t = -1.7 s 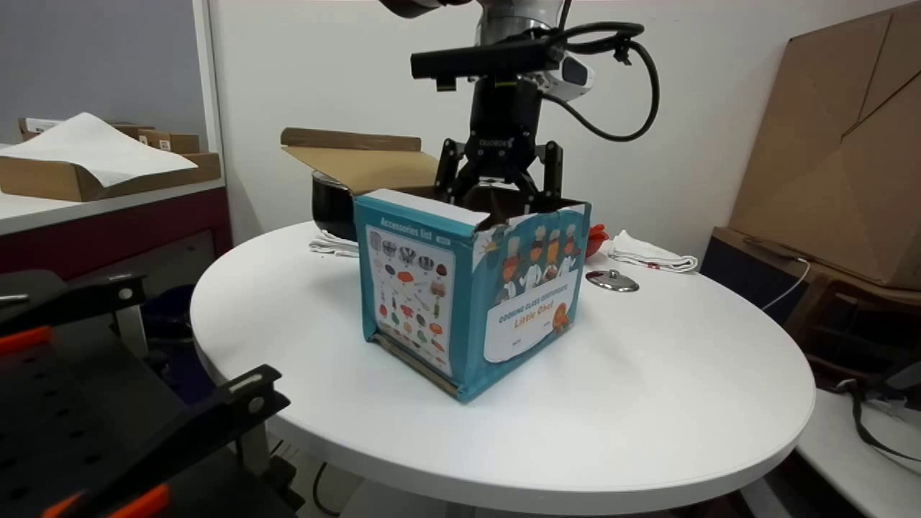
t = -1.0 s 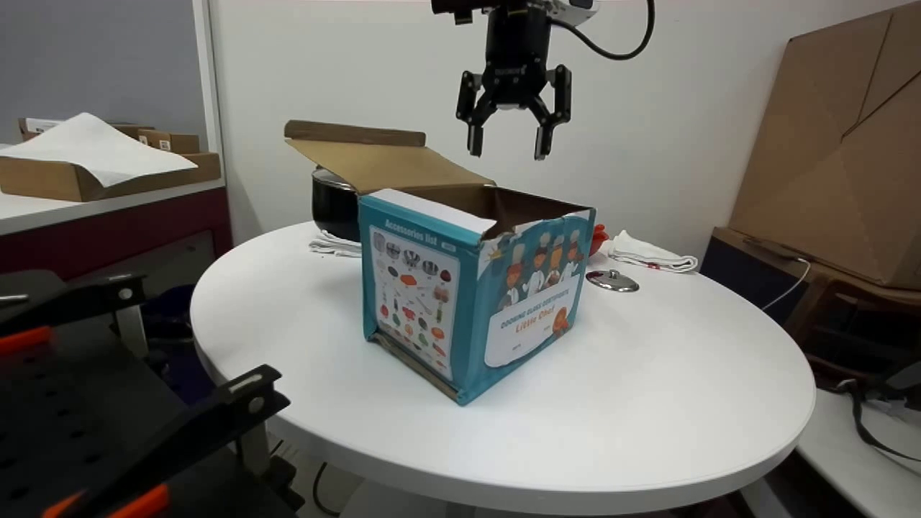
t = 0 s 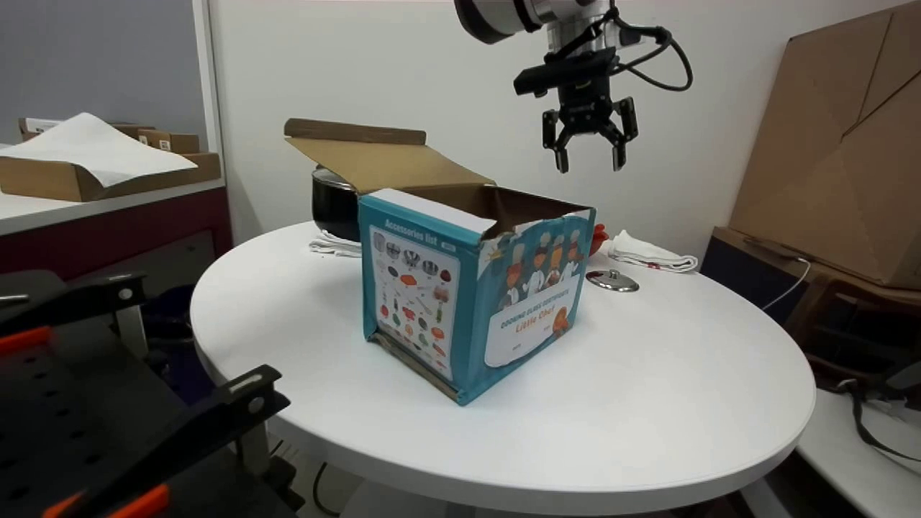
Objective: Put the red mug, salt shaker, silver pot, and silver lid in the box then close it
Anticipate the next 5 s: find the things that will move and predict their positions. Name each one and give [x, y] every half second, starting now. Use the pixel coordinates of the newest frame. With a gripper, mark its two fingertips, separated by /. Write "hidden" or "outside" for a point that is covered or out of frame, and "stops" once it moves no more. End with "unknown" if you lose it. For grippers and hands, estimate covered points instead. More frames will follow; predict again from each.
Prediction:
small silver lid: [612, 281] [612, 281] [612, 281] [612, 281] [612, 281] [612, 281] [616, 281] [622, 281] [613, 271] [589, 239] [565, 208]
gripper: [617, 169]/[567, 172] [631, 212]/[584, 210] [654, 219]/[604, 216] [653, 245]/[602, 241] [646, 255]/[596, 251] [646, 262]/[596, 259] [639, 279]/[604, 275] [630, 277]/[619, 275] [627, 271]/[616, 270] [613, 246]/[602, 245] [583, 208]/[571, 208]

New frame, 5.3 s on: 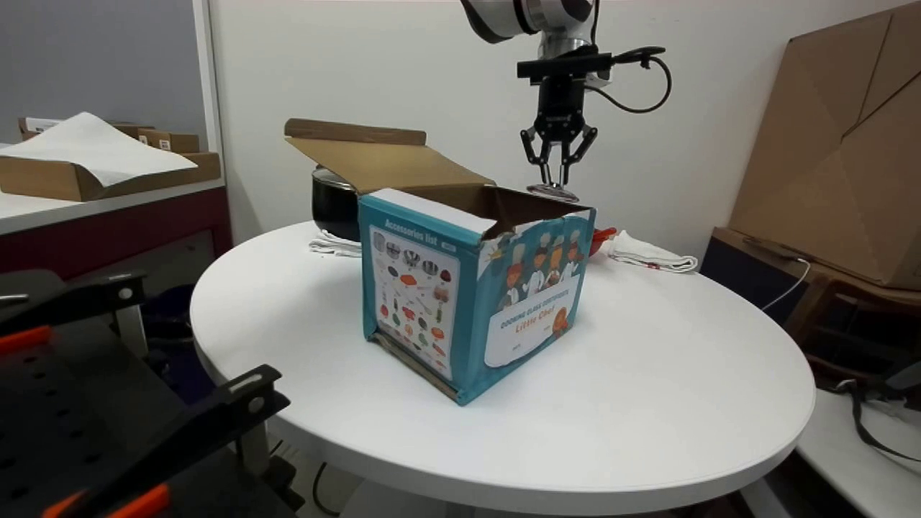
small silver lid: [553, 191] [550, 163] [558, 150] [558, 145] [543, 149] [517, 165] [503, 179] [504, 176] [479, 194] hidden hidden
gripper: [563, 188]/[552, 188] [558, 157]/[547, 158] [575, 144]/[563, 145] [571, 137]/[557, 139] [559, 142]/[543, 143] [531, 152]/[513, 155] [521, 180]/[501, 182] [517, 160]/[499, 162] [489, 199]/[472, 199] [494, 241]/[480, 240] [477, 266]/[463, 264]

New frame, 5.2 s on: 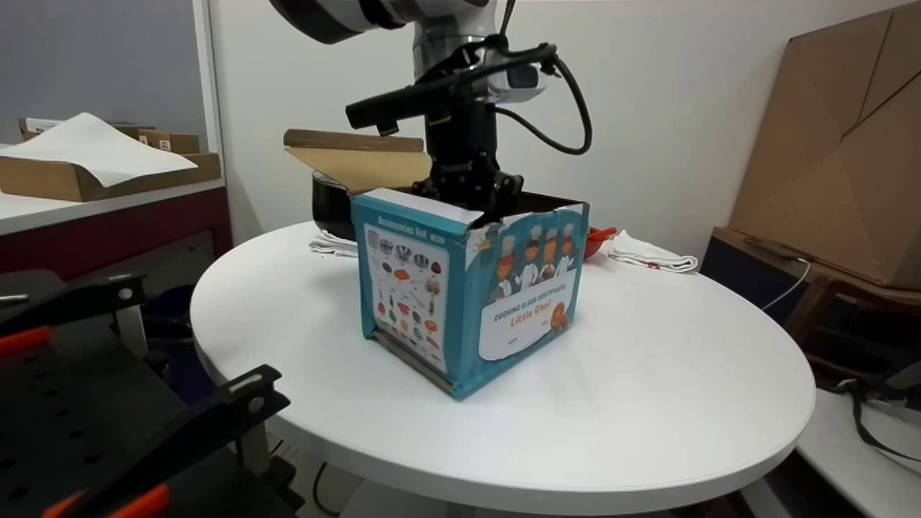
gripper: [485, 269]/[459, 267] [502, 262]/[445, 256] [509, 216]/[449, 208] [524, 166]/[454, 161] [492, 122]/[404, 124] [485, 37]/[392, 55] [403, 34]/[316, 49] [369, 45]/[290, 63] [387, 107]/[323, 118] [341, 136]/[292, 132] [332, 123]/[290, 115]

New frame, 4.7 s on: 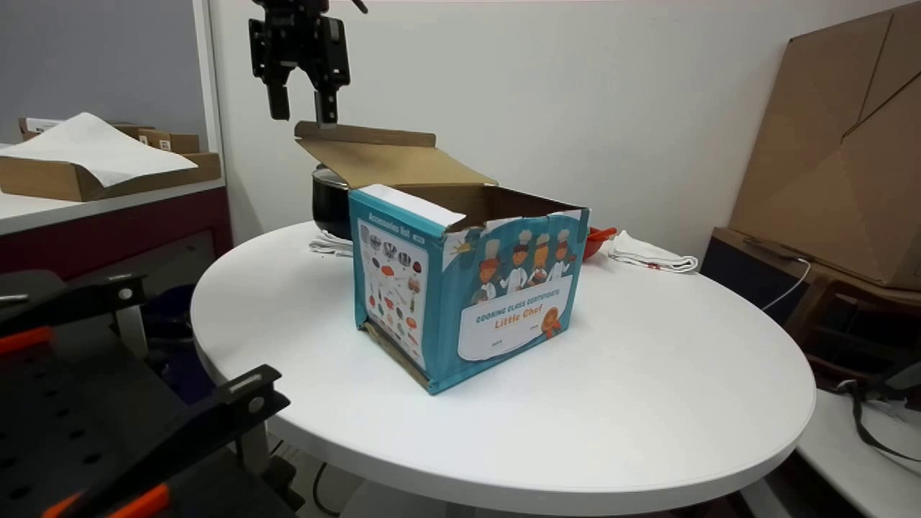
teal cardboard box: [455, 265] [455, 265] [455, 265] [455, 267] [464, 265] [462, 254] [460, 241] [453, 238] [428, 279] [420, 292] [417, 285]
gripper: [329, 128]/[285, 120] [339, 126]/[298, 118] [339, 140]/[299, 131] [329, 157]/[308, 153] [325, 142]/[324, 142] [337, 78]/[336, 77] [380, 46]/[379, 46] [442, 95]/[441, 95] [452, 207]/[451, 206] [470, 259]/[468, 258] [497, 259]/[458, 242]

